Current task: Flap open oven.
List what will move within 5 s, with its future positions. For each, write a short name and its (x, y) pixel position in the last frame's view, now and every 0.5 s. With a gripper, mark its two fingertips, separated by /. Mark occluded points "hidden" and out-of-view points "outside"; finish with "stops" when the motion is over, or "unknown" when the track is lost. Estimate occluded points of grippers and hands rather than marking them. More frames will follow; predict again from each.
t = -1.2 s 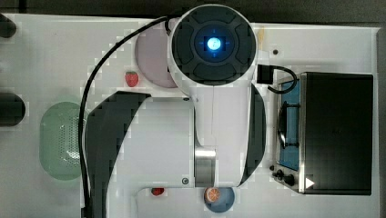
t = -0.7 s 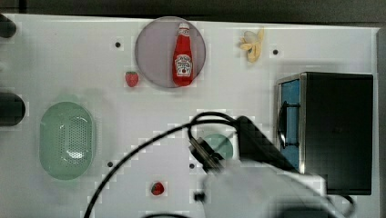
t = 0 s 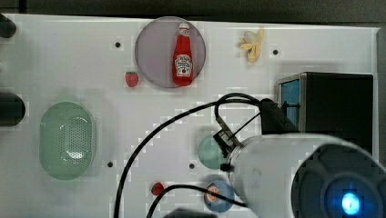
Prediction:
blue oven door with black handle: (289, 125) (289, 125) (289, 125) (289, 125) (289, 125) hidden hidden hidden (258, 123) stops
gripper: (238, 165)/(228, 153) (260, 159)/(250, 151) (301, 132)/(289, 128) (305, 131)/(294, 129) (296, 132)/(286, 131) (298, 129)/(287, 129) (288, 125)/(278, 125) (262, 121)/(253, 122) (234, 127)/(228, 128) (232, 125)/(227, 126) (225, 120)/(220, 120)

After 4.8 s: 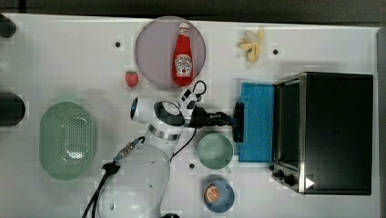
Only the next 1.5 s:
gripper: (230, 122)/(224, 123) (216, 110)/(209, 108) (208, 95)/(201, 91) (214, 93)/(206, 86)

